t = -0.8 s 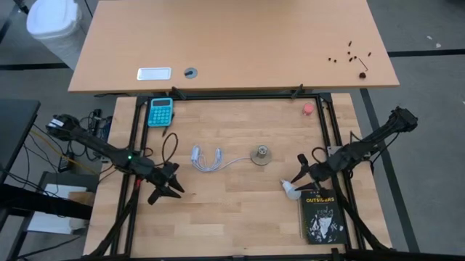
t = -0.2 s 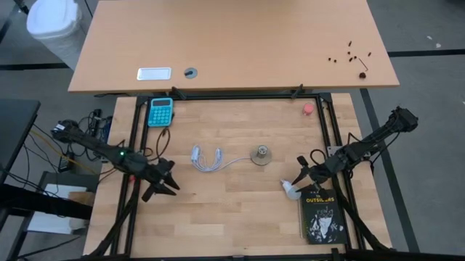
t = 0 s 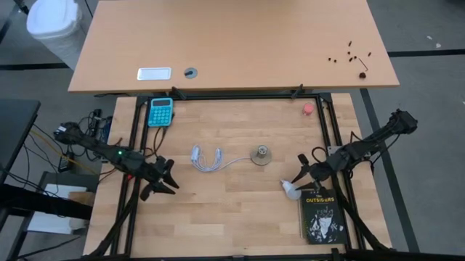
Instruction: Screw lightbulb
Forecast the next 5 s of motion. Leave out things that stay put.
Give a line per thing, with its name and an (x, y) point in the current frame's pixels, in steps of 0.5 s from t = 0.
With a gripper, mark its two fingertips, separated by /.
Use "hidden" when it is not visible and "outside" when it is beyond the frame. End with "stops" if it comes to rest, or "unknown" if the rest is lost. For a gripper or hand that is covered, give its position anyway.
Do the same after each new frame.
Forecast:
robot's left gripper: (178, 189)/(175, 194) (182, 179)/(179, 184) (183, 166)/(180, 171) stops
robot's right gripper: (295, 190)/(291, 183) (292, 172)/(289, 165) (291, 159)/(289, 151) (289, 148)/(289, 141) stops

